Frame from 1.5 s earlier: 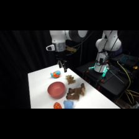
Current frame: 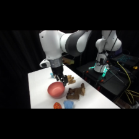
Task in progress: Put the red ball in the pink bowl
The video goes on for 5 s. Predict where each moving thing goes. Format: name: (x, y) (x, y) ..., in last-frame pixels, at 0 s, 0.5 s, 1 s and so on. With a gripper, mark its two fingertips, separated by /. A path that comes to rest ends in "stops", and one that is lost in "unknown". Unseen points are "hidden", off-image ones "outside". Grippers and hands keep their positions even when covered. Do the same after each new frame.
red ball with yellow spots: (58, 106) (58, 106) (58, 106) (58, 106) (57, 107) (57, 107) (56, 108) (53, 105) (52, 95) (56, 87) (62, 84)
gripper: (58, 80)/(65, 85) (56, 87)/(63, 93) (54, 93)/(61, 100) (55, 99)/(63, 105) (56, 103)/(64, 109) (58, 105)/(62, 108) (59, 106)/(59, 106) (54, 102)/(54, 103) (52, 90)/(52, 90) (59, 83)/(59, 83) (63, 80)/(63, 80)

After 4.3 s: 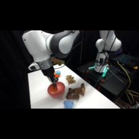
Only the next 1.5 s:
red ball with yellow spots: (54, 89) (59, 85) (57, 87) (54, 91)
gripper: (55, 85)/(55, 85) (62, 81)/(62, 81) (63, 79)/(65, 81) (62, 77)/(67, 81)

